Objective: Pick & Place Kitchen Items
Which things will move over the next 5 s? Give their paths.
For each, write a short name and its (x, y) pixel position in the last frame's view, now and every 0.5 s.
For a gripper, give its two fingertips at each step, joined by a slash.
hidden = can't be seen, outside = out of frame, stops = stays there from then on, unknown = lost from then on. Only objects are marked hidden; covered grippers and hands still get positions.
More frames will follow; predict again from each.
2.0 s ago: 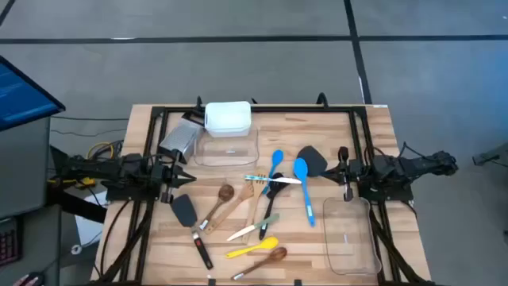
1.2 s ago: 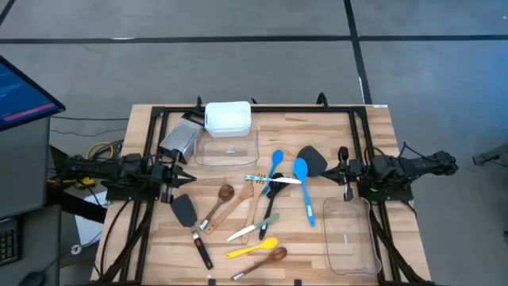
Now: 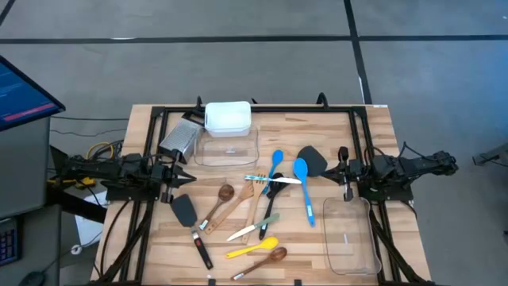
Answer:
robot's left gripper: (197, 180)/(196, 180) (197, 180)/(196, 180) (197, 180)/(196, 180) (197, 179)/(196, 180) (197, 180)/(196, 180) (197, 180)/(196, 180) (197, 179)/(196, 180) (196, 179)/(196, 179) (196, 179)/(196, 179) (191, 173)/(191, 174) (202, 170)/(202, 170)

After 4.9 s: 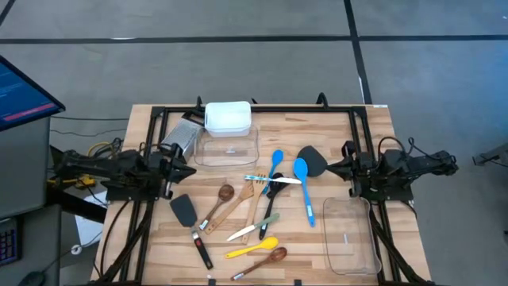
robot's left gripper: (198, 171)/(198, 171) (226, 163)/(226, 164) (252, 150)/(252, 150) (277, 153)/(277, 153) (276, 163)/(276, 164) (276, 170)/(276, 170) (274, 175)/(273, 180) (268, 175)/(267, 183) (274, 171)/(275, 179) (289, 162)/(289, 168) (294, 153)/(295, 157)

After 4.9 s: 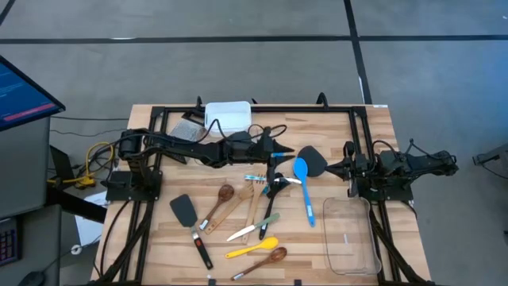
robot's left gripper: (295, 152)/(295, 157) (294, 150)/(294, 154) (304, 158)/(304, 162) (280, 169)/(279, 173) (270, 177)/(269, 181) (272, 176)/(272, 180) (271, 176)/(271, 183) (268, 175)/(268, 183) (269, 177)/(269, 184) (271, 177)/(271, 185) (274, 171)/(274, 178)

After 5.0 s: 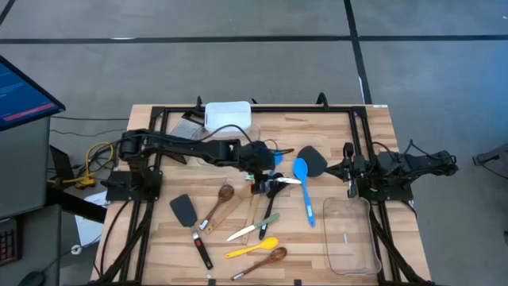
robot's left gripper: (274, 171)/(274, 178) (285, 175)/(285, 182) (294, 173)/(294, 180) (274, 174)/(274, 178) (261, 172)/(261, 173) (244, 170)/(244, 170) stops
robot's right gripper: (324, 170)/(324, 170) (325, 169)/(325, 169) (325, 168)/(325, 168) (318, 167)/(318, 167) (302, 167)/(302, 167) (290, 173)/(290, 173) (287, 180)/(287, 180) (286, 182)/(286, 179) (286, 184)/(286, 173) (287, 186)/(287, 177) (289, 184)/(289, 178)

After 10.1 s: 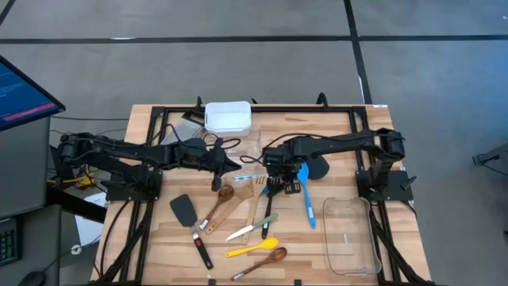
knife with blue patterned handle: (263, 176) (261, 173) (259, 171) (261, 174) (263, 176) (264, 177) (264, 178) (265, 174) (266, 170) (259, 159) (235, 122)
robot's left gripper: (241, 168)/(241, 168) (241, 156)/(241, 156) (241, 165)/(241, 168) (244, 165)/(244, 170) (254, 177)/(253, 182) (253, 182)/(253, 184) (253, 182)/(253, 182) (253, 182)/(253, 182) (253, 175)/(253, 175) (249, 165)/(249, 165) (229, 124)/(229, 124)
robot's right gripper: (284, 176)/(284, 174) (286, 169)/(286, 167) (285, 168)/(285, 166) (282, 172)/(282, 171) (283, 174)/(283, 172) (283, 174)/(283, 173) (284, 176)/(283, 173) (295, 170)/(294, 166) (313, 165)/(313, 164) (309, 173)/(309, 173) (301, 176)/(301, 176)

